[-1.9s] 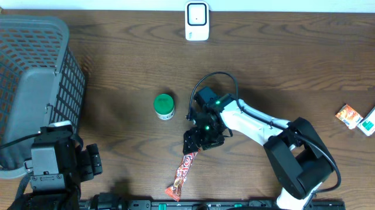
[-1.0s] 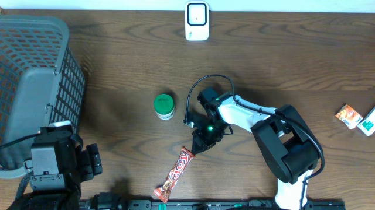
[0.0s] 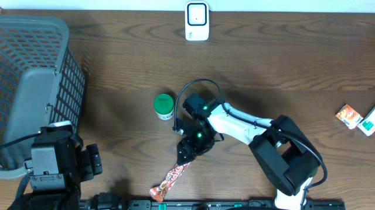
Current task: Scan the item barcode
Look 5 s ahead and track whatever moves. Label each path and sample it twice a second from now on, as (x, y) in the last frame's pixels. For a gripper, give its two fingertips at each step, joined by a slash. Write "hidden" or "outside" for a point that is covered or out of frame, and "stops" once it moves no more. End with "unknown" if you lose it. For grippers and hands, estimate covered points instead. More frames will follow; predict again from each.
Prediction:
red candy bar: (173, 176) (179, 171) (206, 143) (238, 110) (229, 101) (208, 117) (209, 122) stops
right gripper: (178, 163)/(185, 163) (190, 157)/(194, 160) (213, 133)/(219, 136) (240, 105)/(246, 105) (229, 97)/(236, 97) (204, 120)/(211, 120) (196, 148)/(206, 148) (199, 112)/(203, 120) (200, 109)/(198, 118) (204, 112)/(201, 118) (206, 112)/(204, 116)

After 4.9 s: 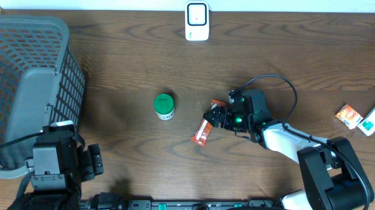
red candy bar: (209, 122) (207, 122) (207, 122) (207, 121) (217, 128) (226, 139) (224, 111) (221, 53) hidden hidden (201, 11)
right gripper: (206, 113)/(203, 117) (207, 111)/(206, 114) (208, 111)/(207, 114) (210, 116)/(210, 118) (219, 120)/(219, 122) (228, 132)/(227, 135) (227, 106)/(226, 109) (222, 48)/(221, 51) (205, 10)/(207, 10) (195, 2)/(198, 2) (197, 9)/(201, 11)

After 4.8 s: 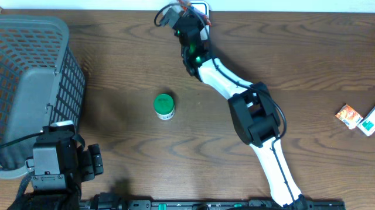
red candy bar: (194, 11) (215, 12) (256, 24) (316, 57) (355, 99) (357, 101) stops
small orange packet: (349, 116) (349, 116) (349, 116) (353, 121) (363, 135) stops
right gripper: (191, 10)/(195, 12) (209, 8)/(212, 10) (251, 17)/(253, 20) (314, 49)/(315, 52) (350, 95)/(363, 87) (331, 46)/(347, 48) (274, 18)/(300, 22) (215, 2)/(251, 5) (169, 6)/(206, 8) (159, 53)/(198, 59) (153, 84)/(197, 87)

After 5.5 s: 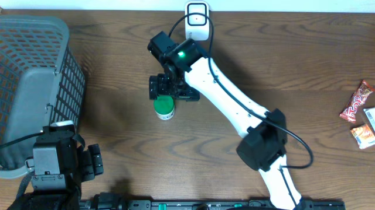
white jar with green lid: (164, 107) (164, 107) (164, 107) (164, 107) (164, 107) (169, 111) (176, 112) (177, 107) (165, 89) (144, 48) hidden
right gripper: (152, 95)/(196, 97) (146, 106)/(187, 104) (145, 110)/(184, 106) (148, 112)/(183, 108) (152, 112)/(179, 109) (158, 116)/(181, 113) (164, 116)/(188, 115) (164, 110)/(188, 110) (153, 89)/(172, 93) (142, 35)/(148, 48) (179, 1)/(192, 0)

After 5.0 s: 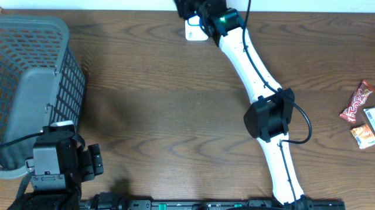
white jar with green lid: hidden hidden (194, 16) (240, 35) (299, 60) (342, 85) (336, 100) (348, 109) (349, 105) (347, 100) (347, 100)
right gripper: (179, 1)/(192, 0) (183, 8)/(197, 5) (187, 15)/(201, 11) (233, 34)/(249, 34) (290, 55)/(308, 62) (333, 77)/(352, 91) (327, 90)/(346, 107) (341, 95)/(365, 119) outside outside (310, 168)/(362, 156)

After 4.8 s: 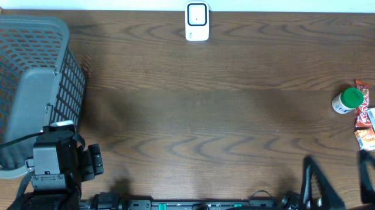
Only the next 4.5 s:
left gripper: (35, 163)/(97, 156) (35, 163)/(97, 156) (35, 163)/(97, 156) (35, 163)/(97, 156) (35, 163)/(97, 156) (35, 163)/(97, 156) (36, 161)/(97, 154) (36, 156)/(98, 149) (62, 109)/(106, 103) (85, 114)/(122, 112)
right gripper: (308, 156)/(363, 151) (313, 185)/(361, 163) (313, 138)/(374, 137) (288, 120)/(343, 109) (273, 114)/(314, 108) (266, 118)/(303, 115) stops

